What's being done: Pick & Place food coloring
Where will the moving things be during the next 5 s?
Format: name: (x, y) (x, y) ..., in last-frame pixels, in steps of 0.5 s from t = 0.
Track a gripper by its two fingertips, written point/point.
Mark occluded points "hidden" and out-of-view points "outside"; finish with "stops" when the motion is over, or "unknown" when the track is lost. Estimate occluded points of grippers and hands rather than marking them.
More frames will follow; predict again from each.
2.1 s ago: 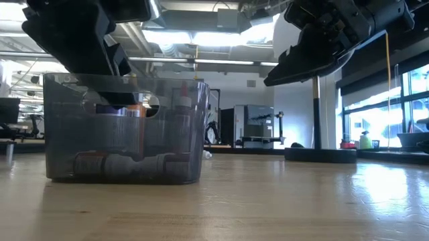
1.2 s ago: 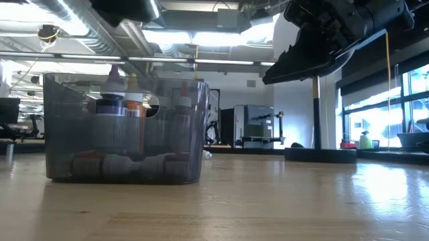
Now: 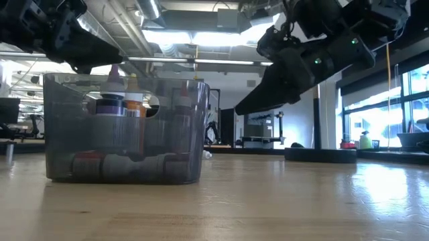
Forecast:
dark food coloring bottle with white cap: (199, 155) (199, 155) (199, 155) (199, 155) (213, 112) (209, 69) hidden hidden hidden hidden hidden
robot's right gripper: (234, 110)/(235, 112) (212, 125)/(217, 126) (200, 156)/(206, 154) (202, 160)/(205, 159) (215, 132)/(217, 131) (221, 53)/(221, 55) (190, 94)/(191, 95) (187, 119)/(188, 119) stops

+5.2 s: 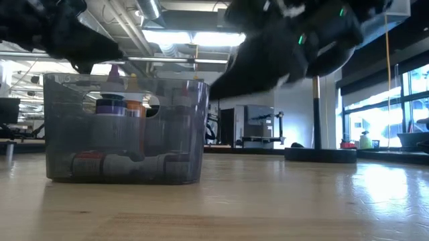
pink food coloring bottle: hidden hidden hidden hidden hidden hidden hidden hidden hidden (173, 33) (172, 23)
robot's left gripper: (121, 54)/(117, 48) (138, 62)/(140, 60) (139, 95)/(140, 94) (147, 107)/(149, 107) (144, 113)/(150, 114) (153, 135)/(154, 138) (150, 150)/(150, 152) (150, 152)/(150, 153) (155, 129)/(156, 129) (175, 59)/(174, 56) (178, 23)/(176, 18)
robot's right gripper: (196, 103)/(196, 102) (231, 51)/(229, 56) (260, 84)/(256, 87) (257, 68)/(253, 74) (261, 70)/(256, 77) (261, 71)/(256, 77) (259, 72)/(255, 78) (256, 75)/(254, 80) (255, 75)/(254, 79) (255, 75)/(253, 78) (262, 101)/(260, 102)

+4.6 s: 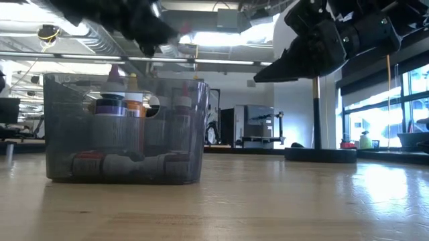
pink food coloring bottle: (173, 33) (170, 37) (160, 93) (156, 114) hidden hidden hidden hidden hidden hidden hidden
robot's left gripper: (178, 43)/(177, 39) (179, 33)/(177, 28) (161, 101)/(159, 96) (163, 102)/(162, 95) (161, 89)/(160, 80) (181, 64)/(180, 60) (179, 64)/(179, 64) (153, 120)/(153, 120) (160, 100)/(160, 100) (170, 34)/(170, 34) (172, 43)/(172, 42)
robot's right gripper: (255, 77)/(253, 79) (262, 101)/(260, 102) (262, 101)/(261, 102) (262, 101)/(261, 102) (262, 101)/(261, 102) (262, 101)/(261, 102) (257, 92)/(256, 94) (255, 89)/(255, 91) (256, 89)/(255, 92) (252, 81)/(251, 83) (232, 75)/(234, 75)

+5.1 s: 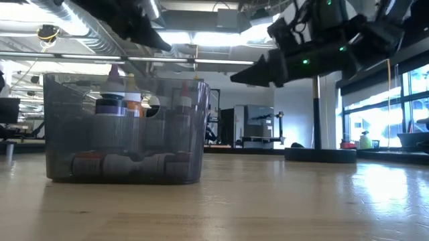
dark food coloring bottle: hidden hidden hidden hidden hidden hidden hidden (204, 90) (198, 36) (189, 33) (170, 84)
robot's right gripper: (230, 79)/(232, 79) (222, 89)/(226, 93) (225, 102)/(230, 108) (212, 129)/(221, 134) (180, 156)/(190, 155) (181, 162)/(186, 161) (188, 158)/(190, 157) (202, 83)/(203, 84) (194, 29)/(195, 33) (194, 23)/(194, 28) (161, 78)/(162, 82)

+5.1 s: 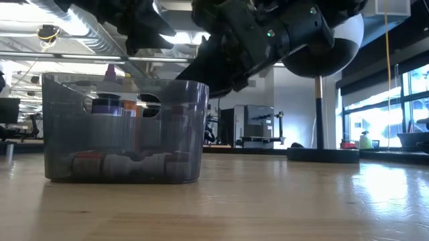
robot's left gripper: (172, 46)/(174, 36) (169, 36)/(169, 23) (155, 14)/outside outside (107, 6)/outside (111, 29)/(101, 15) (112, 46)/(104, 34) (116, 63)/(109, 53) stops
robot's right gripper: (161, 96)/(162, 98) (158, 104)/(161, 107) (171, 67)/(173, 80) outside (360, 10)/(332, 38) (353, 37)/(333, 55) (341, 40)/(325, 56) (354, 27)/(337, 43) outside/(378, 15) outside/(383, 18) (418, 0)/(383, 20)

